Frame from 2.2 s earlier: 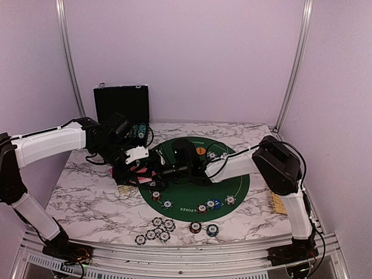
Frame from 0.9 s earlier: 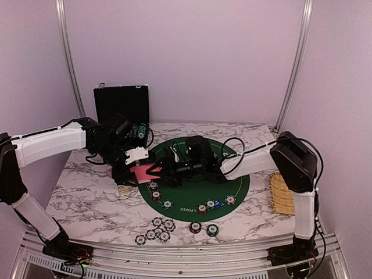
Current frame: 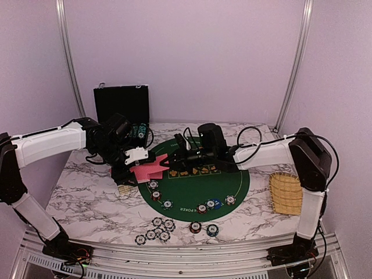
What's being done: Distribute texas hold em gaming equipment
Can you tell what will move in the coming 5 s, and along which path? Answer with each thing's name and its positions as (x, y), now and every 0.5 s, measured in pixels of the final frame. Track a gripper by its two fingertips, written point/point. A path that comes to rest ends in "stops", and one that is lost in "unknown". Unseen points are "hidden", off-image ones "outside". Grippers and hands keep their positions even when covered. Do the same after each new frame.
red-backed playing card: (157, 164) (183, 147) (194, 140) (195, 143) (196, 145) (196, 147) stops
robot's right gripper: (161, 164)/(161, 164) (188, 144)/(188, 144) (198, 137)/(198, 137) (198, 143)/(198, 143) (199, 145)/(199, 145) (200, 147)/(204, 150) (202, 142)/(210, 147) (195, 144)/(209, 151) (160, 167)/(172, 176) (144, 172)/(154, 182) (135, 171)/(145, 182)

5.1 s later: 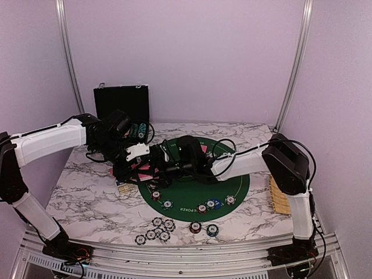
red-backed playing card: (141, 171) (142, 171) (142, 171) (143, 171) (146, 171) (150, 170) (167, 173) (183, 180) (199, 186) (207, 191) (207, 192)
robot's right gripper: (135, 170)/(144, 181) (134, 172)/(143, 183) (140, 171)/(147, 180) (145, 170)/(150, 176) (150, 170)/(153, 173) (156, 171)/(156, 172) (180, 173)/(180, 173) (211, 187)/(211, 187) (206, 186)/(206, 186) (207, 189)/(213, 192) (209, 186)/(220, 188)

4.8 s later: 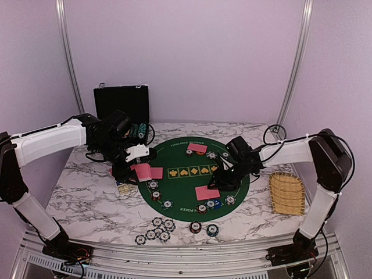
red-backed playing card: (141, 171) (141, 171) (141, 171) (141, 171) (141, 171) (141, 172) (141, 172) (142, 172) (144, 172) (149, 170) (156, 168)
robot's right gripper: (208, 187)/(217, 189) (206, 174)/(221, 179) (166, 170)/(179, 179) (145, 172)/(155, 183) (135, 173)/(145, 185) (132, 174)/(141, 186) (140, 174)/(148, 184) (144, 171)/(150, 180) (149, 171)/(151, 174) (154, 170)/(154, 170) (164, 169)/(164, 169)

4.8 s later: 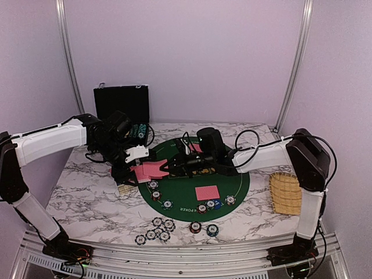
robot's right gripper: (161, 169)/(161, 169) (169, 166)/(169, 166) (159, 164)/(159, 164) (157, 161)/(158, 162) (158, 165)/(163, 169) (158, 165)/(169, 170) (157, 167)/(169, 171) (154, 167)/(164, 172) (159, 156)/(170, 165) (147, 169)/(157, 179) (138, 175)/(147, 186)

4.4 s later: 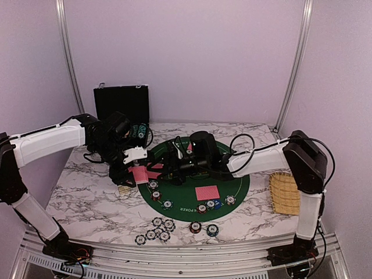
red-backed playing card: (138, 174) (139, 173) (139, 173) (139, 173) (139, 173) (139, 173) (140, 174) (141, 174) (142, 173) (144, 173) (150, 172)
robot's right gripper: (148, 168)/(158, 178) (139, 174)/(148, 185) (131, 172)/(140, 184) (125, 171)/(133, 184) (126, 173)/(135, 184) (131, 172)/(138, 182) (134, 171)/(141, 181) (138, 172)/(146, 181) (143, 173)/(149, 180) (149, 172)/(151, 174) (155, 172)/(156, 173)

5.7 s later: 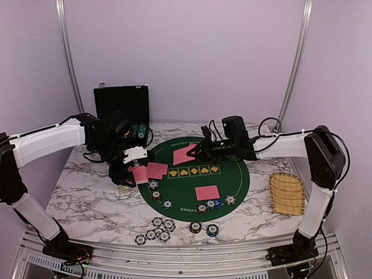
red-backed playing card: (185, 154) (204, 132) (201, 143) (199, 146) (199, 146) (199, 146) (199, 146) hidden (199, 146) stops
robot's right gripper: (188, 154)/(188, 154) (206, 132)/(206, 132) (204, 143)/(204, 143) (202, 142)/(209, 148) (205, 138)/(216, 146) (197, 135)/(210, 145) (167, 165)/(177, 176) (145, 174)/(156, 185) (137, 174)/(147, 186) (127, 173)/(136, 184) (129, 174)/(137, 185)

